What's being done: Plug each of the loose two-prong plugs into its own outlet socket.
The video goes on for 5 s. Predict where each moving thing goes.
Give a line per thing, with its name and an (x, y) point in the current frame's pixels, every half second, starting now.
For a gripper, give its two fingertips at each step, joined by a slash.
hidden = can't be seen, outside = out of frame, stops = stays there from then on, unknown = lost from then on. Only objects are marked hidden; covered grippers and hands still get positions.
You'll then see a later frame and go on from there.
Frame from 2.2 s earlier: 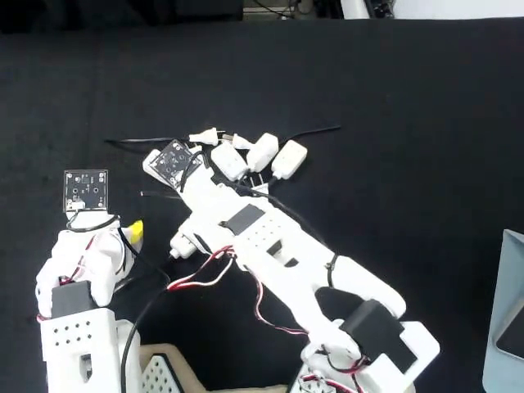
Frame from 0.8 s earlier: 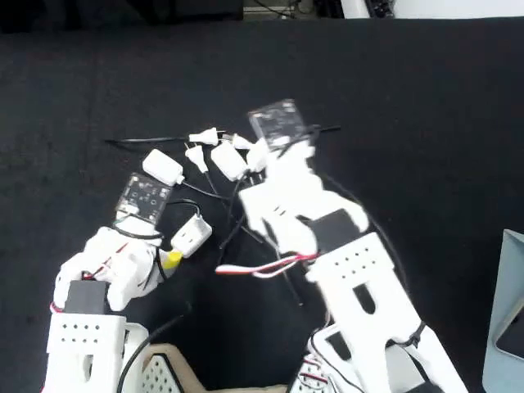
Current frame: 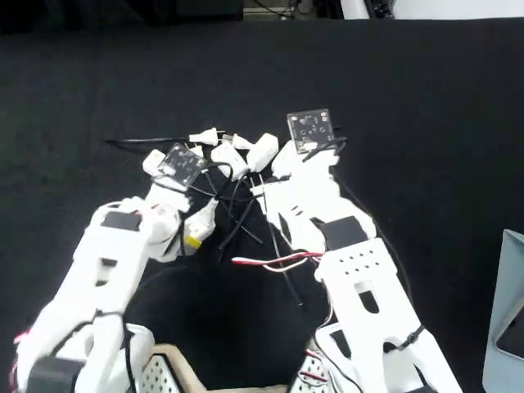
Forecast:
white outlet socket with black cord: (199, 226) hidden hidden hidden (197, 107) (203, 110) stops
white two-prong plug with black cord: (209, 210) hidden hidden hidden hidden (225, 106) stops
left gripper: (199, 242)/(183, 224) (188, 212)/(173, 199) (177, 182)/(162, 174) (187, 130)/(172, 124) (205, 104)/(190, 101) (202, 103)/(183, 101) (169, 88)/(151, 86) (143, 94)/(124, 92) (135, 144)/(116, 142) (140, 196)/(122, 194) (142, 219)/(124, 217)
right gripper: (287, 199)/(301, 196) (295, 199)/(310, 196) (304, 199)/(318, 196) (304, 199)/(319, 196) (304, 199)/(319, 196) (302, 199)/(317, 197) (293, 202)/(308, 199) (279, 205)/(294, 201) (263, 206)/(277, 202) (260, 204)/(272, 200) (264, 202)/(273, 197)

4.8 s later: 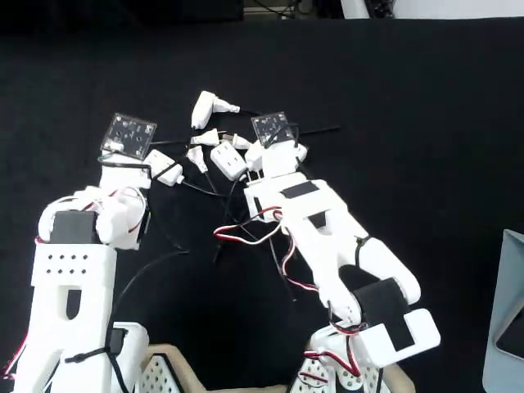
white two-prong plug with black cord: (258, 192) hidden hidden hidden hidden hidden hidden (273, 251) stops
left gripper: (146, 214)/(128, 212) (137, 226)/(120, 225) (134, 231)/(117, 230) (132, 233)/(115, 233) (130, 236)/(114, 236) stops
right gripper: (260, 202)/(269, 198) (271, 201)/(279, 195) (274, 213)/(279, 205) (274, 228)/(277, 220) (274, 243)/(275, 234) (276, 246)/(279, 241) (277, 245)/(286, 246) (279, 244)/(291, 249) (279, 243)/(294, 250) (280, 243)/(296, 250) (283, 244)/(301, 252)

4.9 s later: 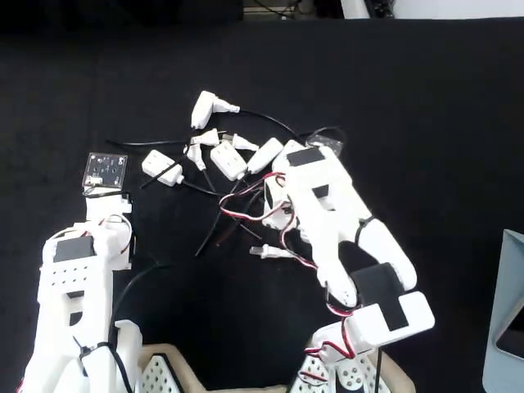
white two-prong plug with black cord: (271, 251) (273, 267) (273, 271) (288, 257) (303, 244) (312, 236) (312, 236) (312, 236) (309, 237) (306, 237) (312, 242)
right gripper: (282, 242)/(300, 251) (286, 250)/(304, 257) (287, 253)/(305, 260) (294, 242)/(312, 246) (301, 231)/(319, 232) (305, 226)/(323, 226) (305, 232)/(323, 231) (304, 237)/(323, 236) (299, 237)/(317, 236) (298, 230)/(317, 230) (302, 233)/(321, 232)

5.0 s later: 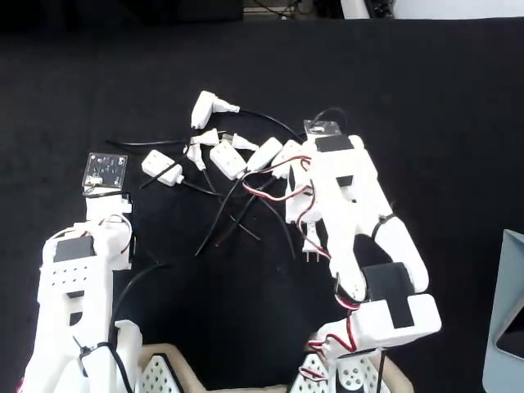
white two-prong plug with black cord: (312, 242) (312, 242) (310, 245) (308, 245) (309, 248) (311, 249) (313, 250) (313, 250) (316, 253) (314, 248) (314, 252)
right gripper: (302, 233)/(321, 232) (310, 237)/(329, 237) (296, 243)/(316, 242) (298, 245)/(317, 243) (295, 244)/(315, 242) (301, 247)/(320, 245) (304, 250)/(322, 248) (299, 247)/(318, 246) (307, 251)/(324, 250) (308, 247)/(324, 245) (308, 244)/(324, 242)

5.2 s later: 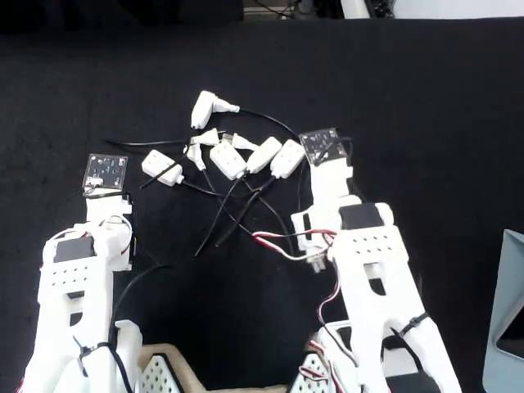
white two-prong plug with black cord: (315, 258) (309, 256) (308, 255) (306, 254) (304, 255) (303, 255) (309, 254) (300, 239) (290, 225) (281, 210) (239, 228)
left gripper: (130, 237)/(115, 237) (130, 237)/(115, 237) (130, 237)/(115, 237) (130, 237)/(115, 237) (130, 237)/(115, 237) (130, 237)/(115, 237) (130, 237)/(115, 237) (130, 231)/(115, 231) (130, 225)/(115, 225) (130, 219)/(115, 219) (162, 198)/(150, 197)
right gripper: (309, 246)/(325, 243) (306, 249)/(323, 247) (301, 251)/(319, 249) (298, 254)/(315, 251) (298, 255)/(313, 252) (298, 255)/(309, 252) (305, 252)/(316, 251) (295, 240)/(306, 238) (285, 228)/(297, 225) (275, 215)/(287, 212) (232, 232)/(244, 224)

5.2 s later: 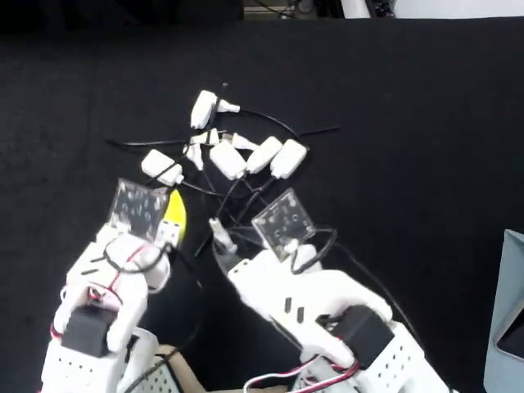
white two-prong plug with black cord: (222, 235) (215, 251) (216, 252) (230, 241) (243, 229) (256, 218) (271, 204) (278, 199) stops
white outlet socket with black cord: (163, 168) (163, 168) (163, 168) (163, 168) (163, 168) (163, 168) (163, 168) (163, 168) (166, 169) (172, 170) (178, 171)
left gripper: (175, 190)/(165, 188) (200, 220)/(193, 215) (206, 220)/(199, 217) (181, 210)/(173, 207) (156, 199)/(147, 198) (130, 188)/(121, 188) (148, 188)/(132, 177) (155, 183)/(147, 162) (159, 181)/(158, 157) (164, 183)/(163, 160) (169, 184)/(169, 162)
right gripper: (215, 238)/(226, 229) (210, 256)/(219, 244) (210, 257)/(220, 244) (223, 246)/(234, 234) (236, 234)/(248, 223) (249, 223)/(261, 213) (266, 209)/(276, 202) (273, 204)/(282, 197) stops

